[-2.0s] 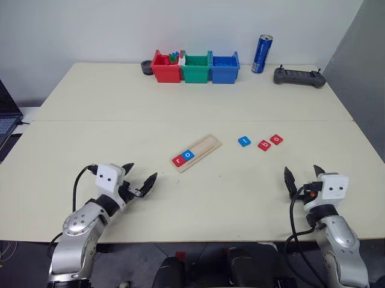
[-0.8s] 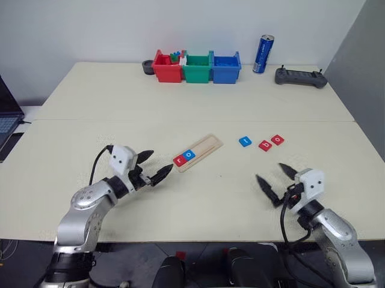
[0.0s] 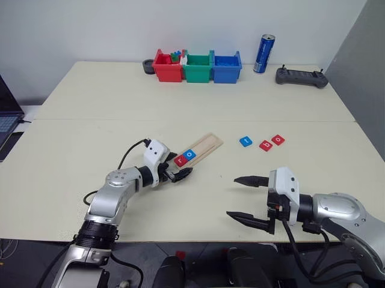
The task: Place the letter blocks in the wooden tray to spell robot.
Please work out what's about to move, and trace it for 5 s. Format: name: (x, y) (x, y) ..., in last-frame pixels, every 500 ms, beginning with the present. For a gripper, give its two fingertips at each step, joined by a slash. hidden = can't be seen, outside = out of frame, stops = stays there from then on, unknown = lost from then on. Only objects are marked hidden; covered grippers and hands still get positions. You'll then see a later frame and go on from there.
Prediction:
wooden tray: (197, 152) (197, 152) (197, 152) (212, 181) (221, 199) stops
red letter r block: (180, 160) (181, 160) (180, 160) (190, 183) (196, 195) stops
blue letter o block: (189, 155) (189, 155) (189, 154) (201, 180) (208, 195) stops
left gripper: (177, 154)/(193, 168) (178, 154)/(194, 168) (177, 154)/(191, 167) (190, 174)/(197, 195) (199, 185)/(200, 209) (199, 182)/(199, 208) (190, 173)/(193, 198) (186, 169)/(192, 195) stops
right gripper: (226, 212)/(233, 180) (223, 212)/(231, 180) (221, 210)/(230, 178) (239, 222)/(247, 189) (252, 228)/(259, 196) (252, 225)/(261, 194) (263, 171)/(280, 153) (267, 151)/(283, 138) (269, 145)/(283, 135) (268, 145)/(283, 135) (265, 150)/(282, 139)

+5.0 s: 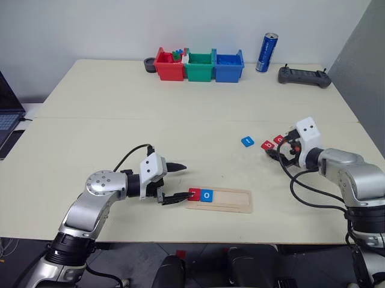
red letter b block: (267, 146) (266, 145) (265, 145) (264, 146) (267, 156) (272, 185) (274, 187) (274, 187) (273, 189) (271, 187) (246, 182)
left gripper: (187, 167)/(194, 193) (185, 167)/(192, 193) (180, 167)/(186, 194) (178, 169)/(184, 196) (174, 172)/(180, 200) (172, 181)/(176, 211) (173, 185)/(176, 215) (178, 184)/(181, 214) (178, 185)/(181, 215) (174, 185)/(179, 214) (177, 182)/(183, 212)
right gripper: (265, 150)/(282, 139) (257, 148)/(273, 139) (256, 151)/(271, 139) (258, 150)/(269, 140) (262, 159)/(272, 152) (266, 183)/(279, 178) (265, 175)/(284, 169) (269, 195)/(276, 173) (271, 196)/(273, 181) (272, 194)/(273, 181) (247, 190)/(248, 176)

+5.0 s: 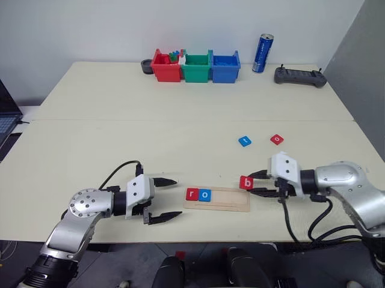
red letter b block: (246, 182) (229, 193) (223, 194) (223, 196) (224, 196) (222, 196) (217, 197) (214, 194) stops
left gripper: (177, 182)/(183, 212) (177, 180)/(182, 209) (177, 179)/(182, 208) (175, 181)/(180, 210) (174, 182)/(179, 211) (174, 179)/(180, 208) (173, 181)/(179, 209) (171, 181)/(177, 208) (170, 181)/(176, 209) (169, 181)/(175, 209) (167, 181)/(173, 210)
right gripper: (247, 190)/(248, 176) (229, 201)/(231, 187) (223, 202)/(225, 187) (221, 200)/(223, 177) (225, 198)/(226, 178) (231, 197)/(231, 194) (223, 197)/(223, 195) (220, 194)/(220, 191) (234, 178)/(238, 173) (253, 158)/(262, 151) (267, 143)/(280, 133)

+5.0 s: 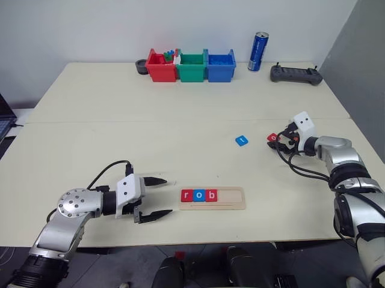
red letter o block: (273, 138) (273, 145) (277, 164) (277, 181) (275, 191) (274, 194) (271, 195) (272, 195) (270, 195) (266, 194) (262, 193)
left gripper: (167, 181)/(173, 210) (164, 183)/(169, 211) (166, 184)/(171, 212) (171, 180)/(176, 208) (177, 179)/(180, 208) (181, 179)/(182, 209) (179, 179)/(180, 209) (180, 177)/(182, 206) (183, 174)/(186, 204) stops
right gripper: (267, 143)/(280, 133) (269, 148)/(279, 141) (272, 167)/(283, 161) (271, 184)/(284, 179) (270, 194)/(283, 189) (265, 197)/(281, 193) (257, 187)/(279, 182) (266, 184)/(283, 170) (272, 202)/(278, 177) (263, 201)/(266, 182) (255, 200)/(254, 186)

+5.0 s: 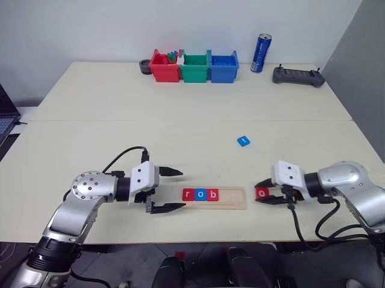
red letter o block: (262, 193) (245, 194) (238, 195) (231, 196) (230, 196) (230, 196) (231, 196) (229, 196) (224, 195) stops
left gripper: (183, 174)/(186, 204) (181, 176)/(184, 206) (179, 178)/(182, 208) (176, 180)/(179, 209) (179, 178)/(182, 208) (180, 175)/(183, 205) (179, 178)/(183, 207) (180, 176)/(183, 206) (180, 176)/(184, 206) (177, 175)/(182, 205) (174, 176)/(178, 206)
right gripper: (255, 200)/(254, 186) (239, 199)/(239, 183) (232, 198)/(233, 180) (235, 197)/(234, 184) (236, 196)/(236, 193) (230, 197)/(230, 195) (234, 196)/(234, 194) (237, 196)/(237, 193) (233, 193)/(233, 190) (234, 171)/(240, 164) (233, 145)/(248, 135)

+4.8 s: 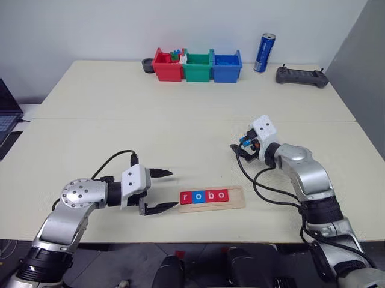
blue letter t block: (246, 141) (246, 141) (251, 148) (258, 164) (266, 180) (268, 187) (269, 187) (261, 192) (245, 193) (236, 194) (235, 194)
left gripper: (173, 173)/(179, 203) (174, 179)/(178, 210) (173, 181)/(176, 211) (172, 183)/(174, 212) (171, 185)/(171, 214) (172, 187)/(171, 216) (171, 190)/(171, 219) (169, 191)/(169, 222) (171, 191)/(171, 221) (174, 189)/(174, 219) (174, 189)/(175, 219)
right gripper: (230, 145)/(247, 134) (238, 144)/(249, 136) (244, 149)/(256, 142) (251, 158)/(267, 153) (257, 168)/(277, 164) (260, 188)/(274, 174) (262, 203)/(267, 179) (257, 201)/(260, 184) (243, 201)/(244, 186) (235, 201)/(235, 186) (233, 201)/(233, 181)

